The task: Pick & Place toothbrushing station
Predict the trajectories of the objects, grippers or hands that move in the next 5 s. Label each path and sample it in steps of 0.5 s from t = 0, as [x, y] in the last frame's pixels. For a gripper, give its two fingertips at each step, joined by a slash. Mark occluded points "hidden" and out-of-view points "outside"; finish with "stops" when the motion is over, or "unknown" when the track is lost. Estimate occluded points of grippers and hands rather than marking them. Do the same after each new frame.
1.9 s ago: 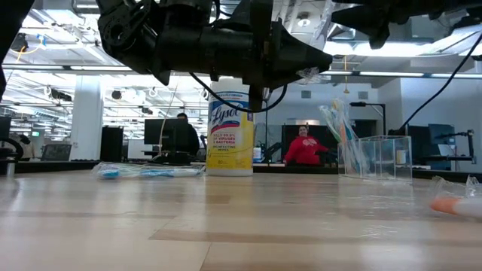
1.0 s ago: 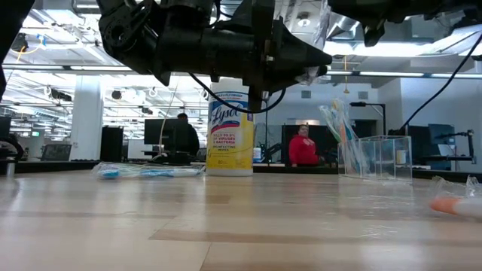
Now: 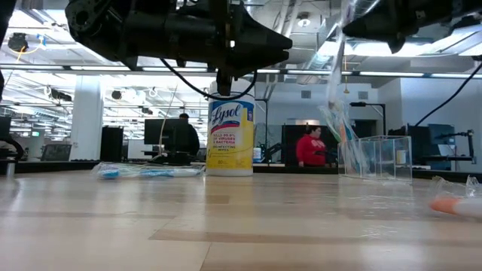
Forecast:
wrapped purple toothbrush: [340, 55] [349, 74] [358, 93] [364, 111] [357, 126] [356, 134] stops
robot's left gripper: [288, 55]/[291, 45] [288, 55]/[291, 46] [288, 55]/[291, 46] [288, 55]/[291, 46] [288, 56]/[291, 47] [288, 56]/[291, 47] [288, 56]/[291, 47] [288, 56]/[291, 47] [288, 57]/[291, 48] [287, 61]/[290, 52] [226, 75]/[229, 69]
robot's right gripper: [344, 33]/[344, 33] [364, 55]/[364, 55] [368, 71]/[368, 71] [365, 83]/[365, 83] [355, 100]/[355, 100] [358, 118]/[358, 118] [355, 121]/[359, 122] [352, 115]/[361, 116] [354, 102]/[362, 106] [357, 95]/[361, 99] [359, 78]/[359, 84]

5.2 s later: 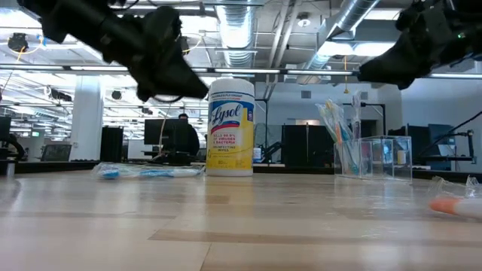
robot's left gripper: [205, 96]/[209, 91] [178, 128]/[182, 127] [135, 148]/[132, 143] [21, 141]/[10, 131] outside outside outside outside outside outside outside
robot's right gripper: [359, 71]/[358, 77] [351, 77]/[349, 82] [343, 84]/[340, 88] stops

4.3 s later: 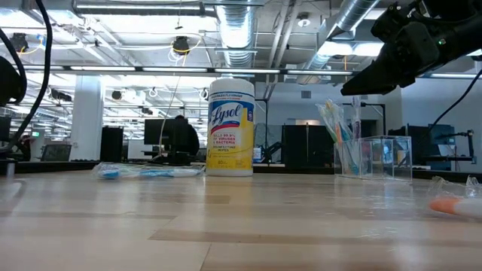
small teal mouthwash bottle: hidden hidden hidden [207, 45] [242, 69] [258, 76] [262, 75] [263, 73] [269, 74] [282, 78] [294, 82]
robot's left gripper: outside outside [74, 109]/[72, 99] [176, 60]/[179, 46] [215, 77]/[221, 63] [237, 79]/[243, 66] [238, 76]/[244, 62] [239, 73]/[245, 60] [239, 73]/[245, 59] [240, 75]/[246, 57] [250, 55]/[253, 35]
robot's right gripper: [343, 88]/[341, 92] [343, 87]/[341, 91] [338, 93]/[336, 95] [320, 77]/[317, 78] [301, 58]/[296, 55] [291, 58]/[282, 52] [270, 65]/[261, 56] [255, 73]/[248, 64] [255, 74]/[252, 69] [258, 74]/[255, 71] [282, 77]/[279, 75]

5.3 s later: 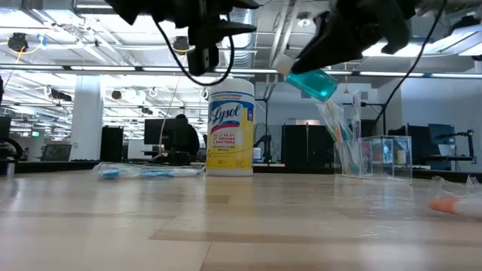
small teal mouthwash bottle: [308, 79] [323, 81] [338, 88] [349, 103] [351, 112] [349, 112] [348, 102] [354, 114] [355, 125] [355, 131] [355, 133]
robot's left gripper: [255, 28]/[256, 9] [254, 35]/[256, 18] [252, 39]/[254, 24] [254, 33]/[256, 19] [255, 25]/[257, 10] [255, 17]/[256, 1] [254, 13]/outside stops
robot's right gripper: [293, 70]/[292, 69] [313, 69]/[313, 70] [327, 74]/[328, 75] [342, 93]/[344, 94] [342, 102]/[344, 103] [340, 102]/[342, 103] [340, 92]/[342, 94] [345, 104]/[347, 105] [345, 116]/[347, 117] [345, 124]/[348, 125] [345, 124]/[348, 126]

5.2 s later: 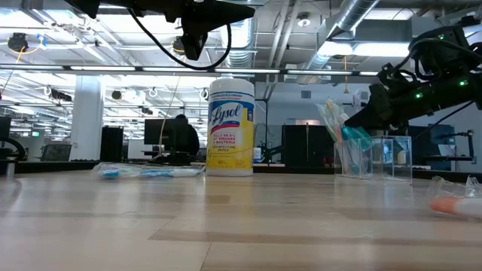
small teal mouthwash bottle: [355, 133] [360, 142] [368, 156] stops
robot's right gripper: [346, 126]/[349, 128] [345, 125]/[349, 127] [345, 125]/[350, 128] [336, 110]/[339, 114] [329, 98]/[331, 102] [348, 95]/[345, 101] [418, 91]/[406, 102] [474, 122]/[452, 134] outside outside outside

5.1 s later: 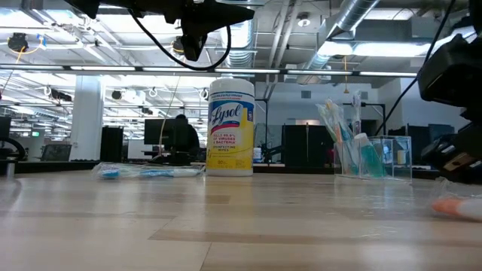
wrapped green toothbrush: [477, 193] [477, 193] [477, 193] [477, 193] [468, 163] [413, 94] [368, 54] [336, 25] [317, 10] [292, 13] [285, 13]
robot's left gripper: [254, 13]/outside [254, 13]/outside [254, 13]/outside [254, 13]/outside [254, 13]/outside [254, 13]/outside [254, 15]/[256, 1] [257, 2]/outside [267, 7]/outside [277, 7]/outside [277, 7]/outside
robot's right gripper: outside outside outside outside [428, 148]/[428, 148] [338, 42]/[338, 42] outside outside outside outside outside

